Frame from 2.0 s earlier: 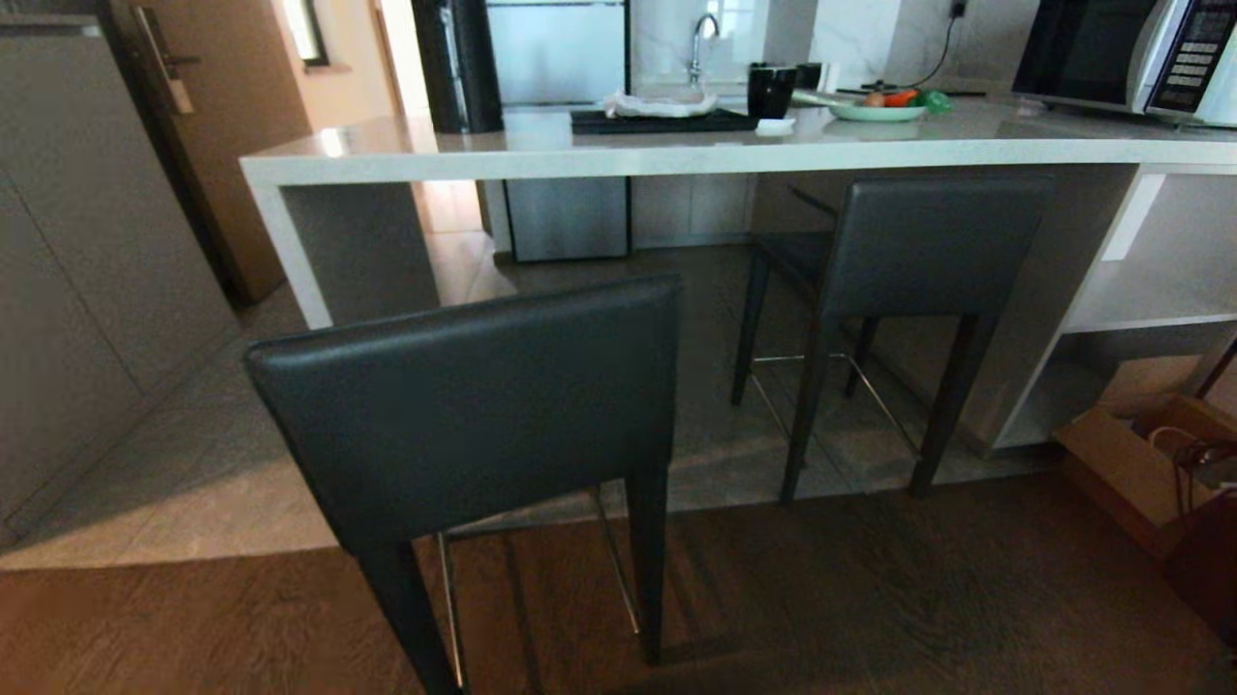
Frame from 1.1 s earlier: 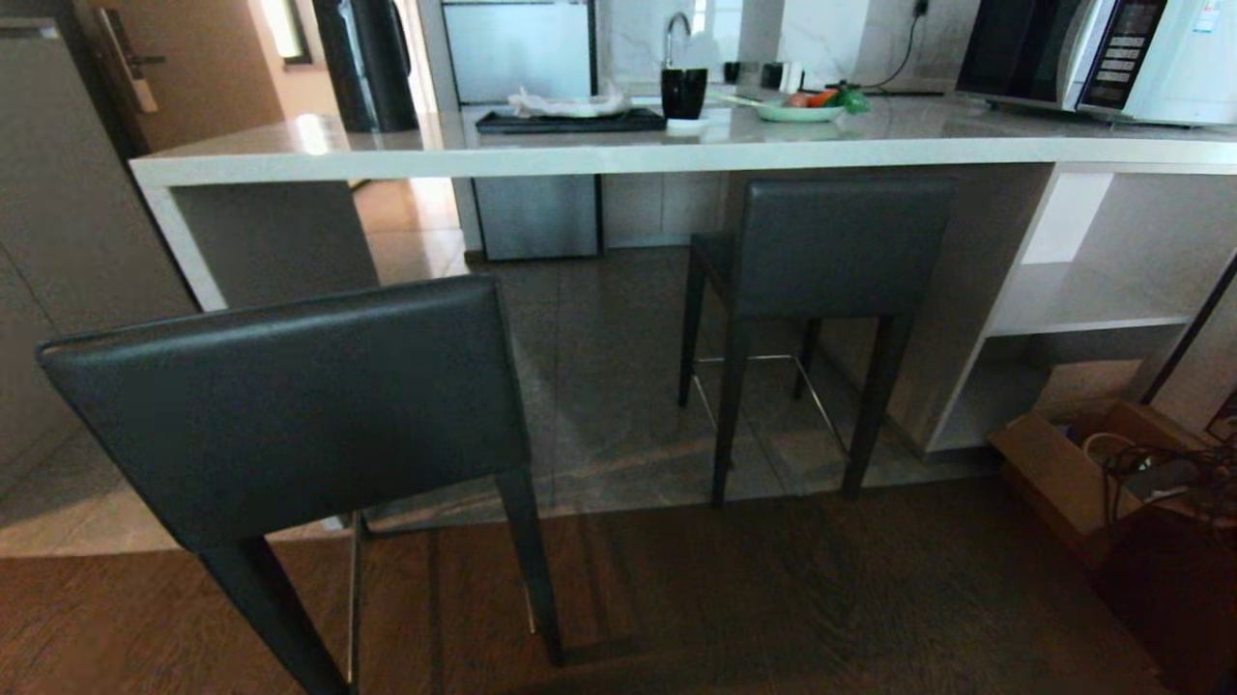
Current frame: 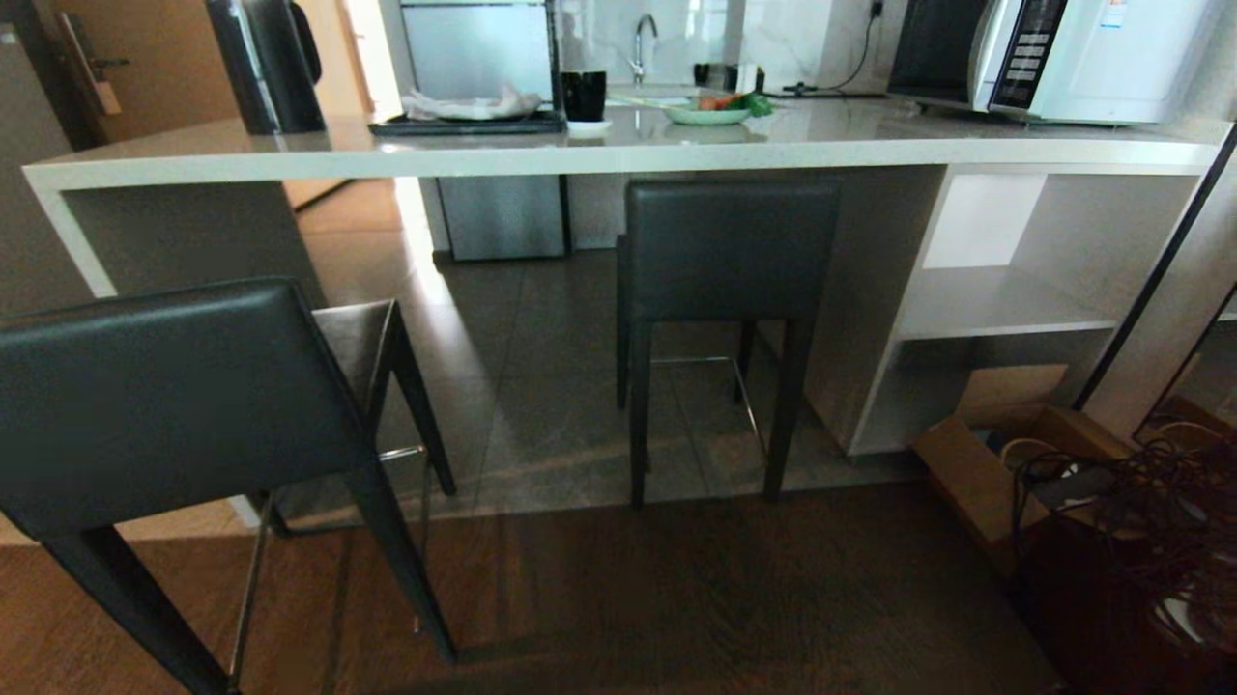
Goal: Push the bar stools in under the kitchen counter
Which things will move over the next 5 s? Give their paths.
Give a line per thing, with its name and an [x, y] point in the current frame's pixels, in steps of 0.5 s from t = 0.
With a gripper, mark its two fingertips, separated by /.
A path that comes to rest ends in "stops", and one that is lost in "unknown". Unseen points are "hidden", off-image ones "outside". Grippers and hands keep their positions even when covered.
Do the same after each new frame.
black leather bar stool: [725, 319] [698, 320] [701, 332] [708, 347] [719, 364] [717, 371] [676, 371] [644, 375] [647, 393] [655, 431] [666, 472]

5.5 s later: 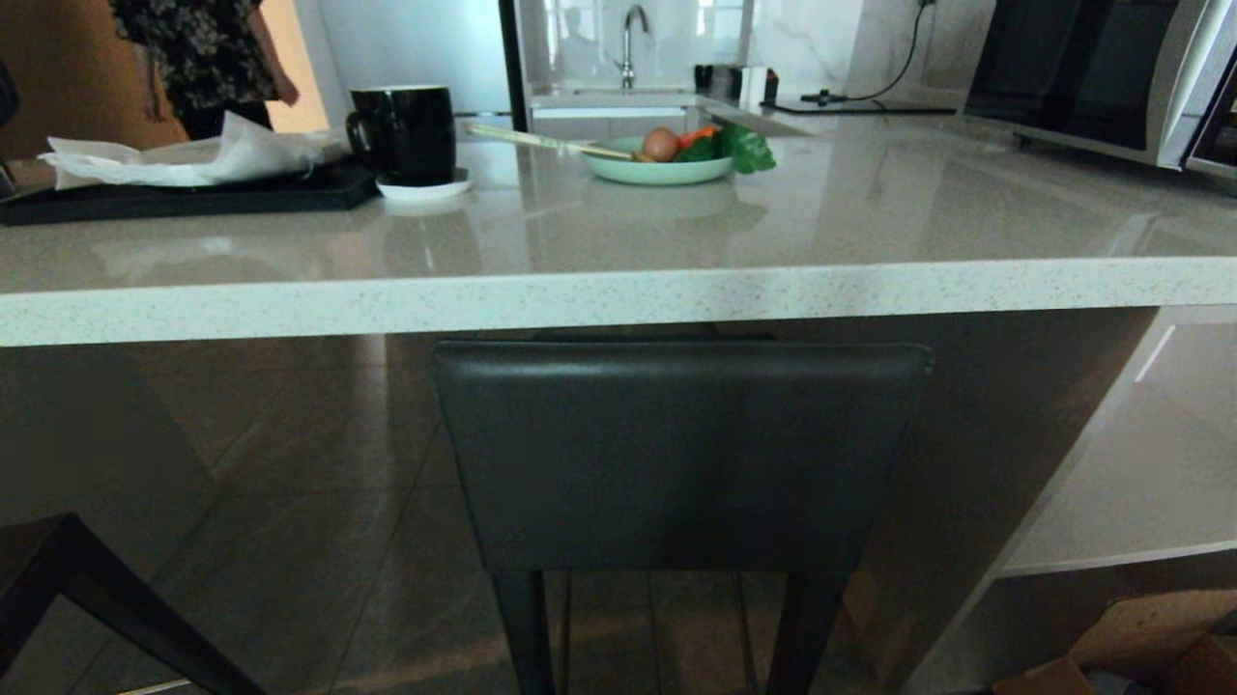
robot's left gripper: outside outside outside outside outside outside outside outside/[118, 573] [189, 460]/[288, 478] [304, 470]/[362, 519] [356, 417]/[398, 460]
robot's right gripper: outside outside outside outside outside outside outside outside [1151, 528]/[1206, 480] [1038, 503]/[1052, 445] [943, 464]/[956, 411]

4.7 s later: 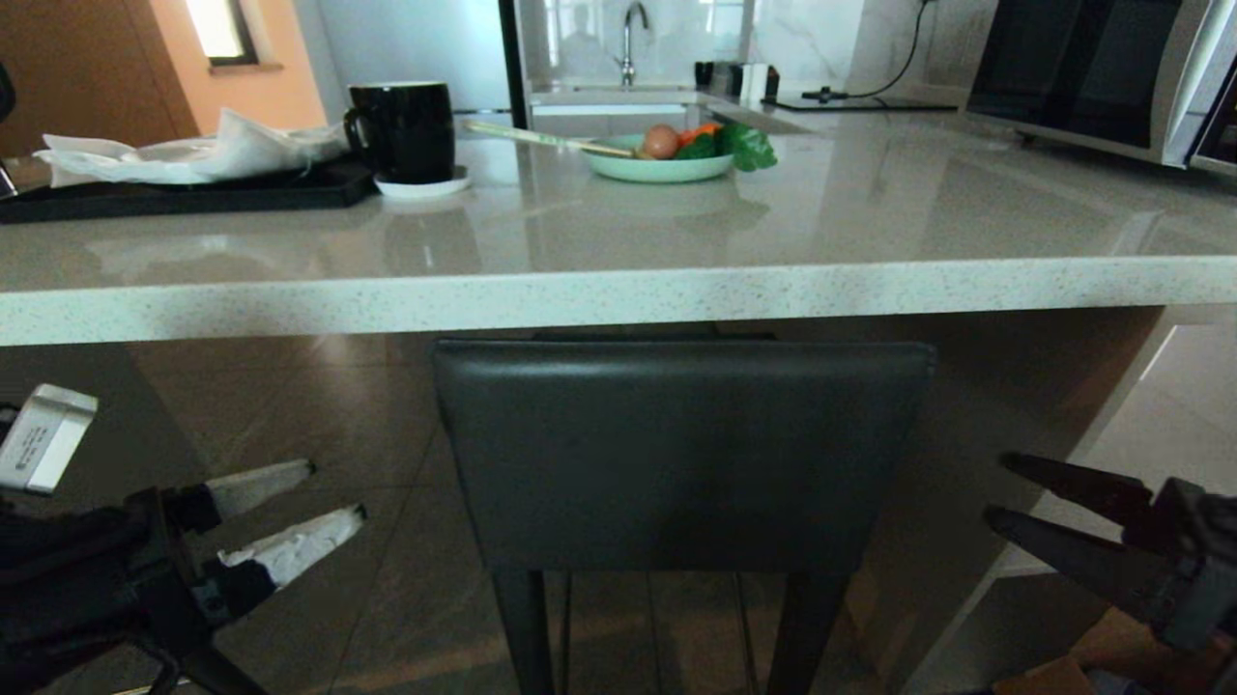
black leather bar stool: [677, 510] [677, 510] [662, 505] [649, 500] stops
robot's left gripper: [326, 442]/[377, 486] [375, 409]/[416, 448] [430, 401]/[469, 441] [450, 371]/[489, 405] [445, 367]/[484, 399] [434, 368]/[473, 402] [438, 401]/[475, 451] [412, 422]/[448, 475] [404, 392]/[439, 440] [436, 379]/[464, 426] [484, 370]/[505, 424]
robot's right gripper: [1000, 482]/[1012, 425] [925, 453]/[938, 403] [877, 441]/[883, 391] [845, 441]/[850, 387] [848, 425]/[859, 381] [842, 428]/[853, 384] [840, 429]/[851, 383] [840, 428]/[851, 380] [837, 431]/[848, 383] [832, 434]/[843, 386] [837, 430]/[833, 371]

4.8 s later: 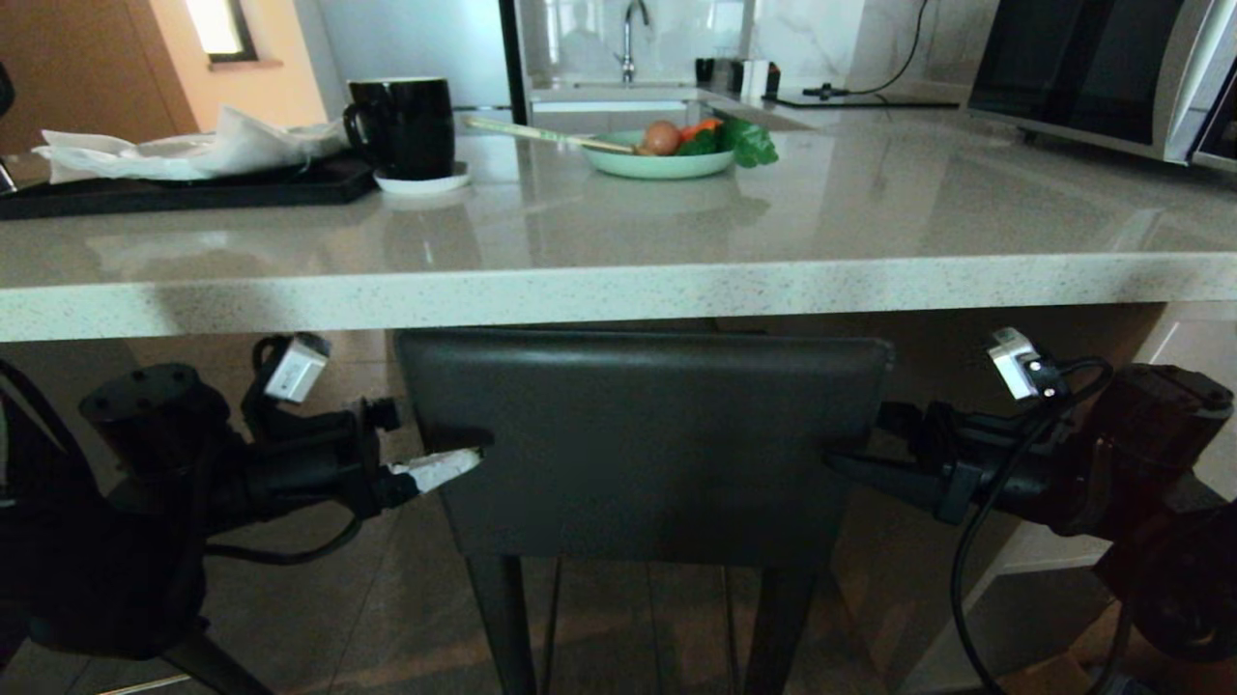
black leather bar stool: [644, 498] [644, 498] [647, 500] [659, 505] [658, 499] [651, 506] [651, 512] [653, 520] stops
robot's left gripper: [467, 372]/[489, 423] [490, 383]/[511, 435] [498, 396]/[518, 446] [517, 406]/[537, 462] [516, 403]/[543, 458] [515, 407]/[543, 462] [511, 410]/[541, 465] [514, 416]/[546, 475] [514, 409]/[547, 469] [482, 394]/[518, 444] [427, 422]/[462, 468]
robot's right gripper: [834, 431]/[836, 375] [832, 446]/[825, 386] [822, 456]/[817, 400] [815, 463]/[809, 406] [817, 460]/[813, 403] [823, 464]/[816, 405] [831, 472]/[823, 410] [834, 476]/[826, 413] [837, 480]/[828, 416] [855, 464]/[850, 406] [903, 461]/[899, 407]

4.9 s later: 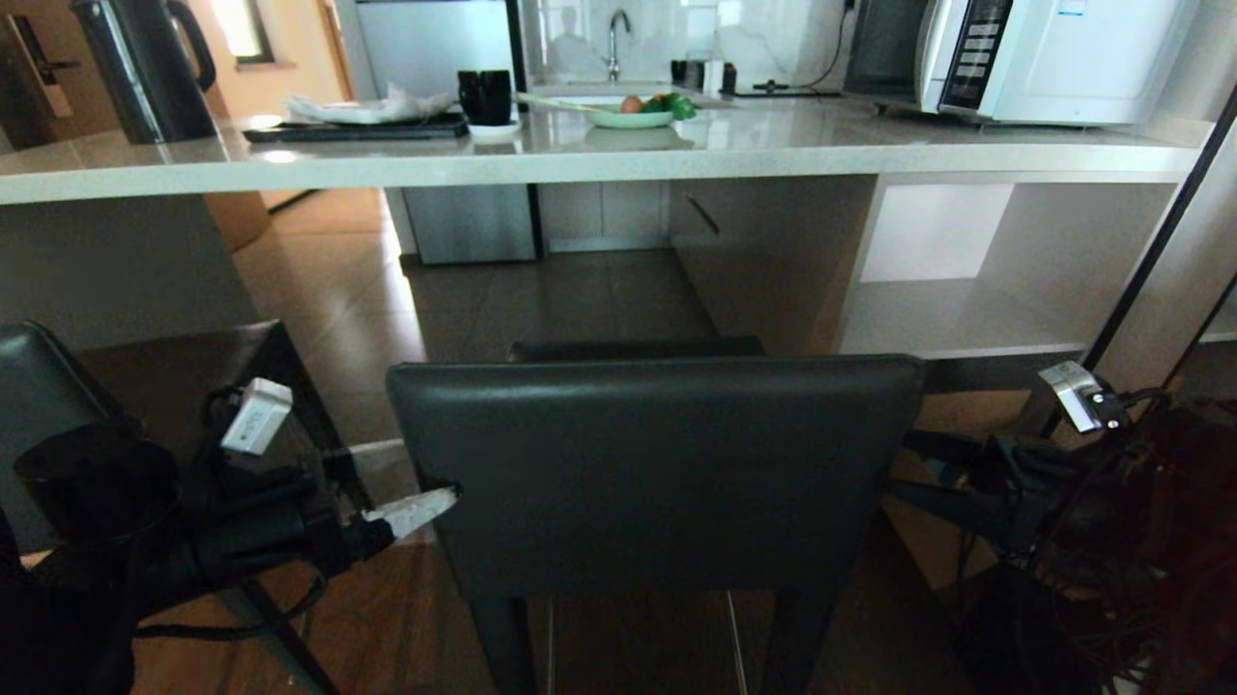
robot's left gripper: [431, 418]/[467, 464] [382, 418]/[426, 466] [218, 351]/[317, 364] [20, 379]/[170, 359] outside/[24, 546] outside outside outside outside outside outside
robot's right gripper: [896, 458]/[893, 405] [957, 445]/[961, 396] [1054, 331]/[1115, 304] [1235, 310]/outside outside outside outside outside outside stops

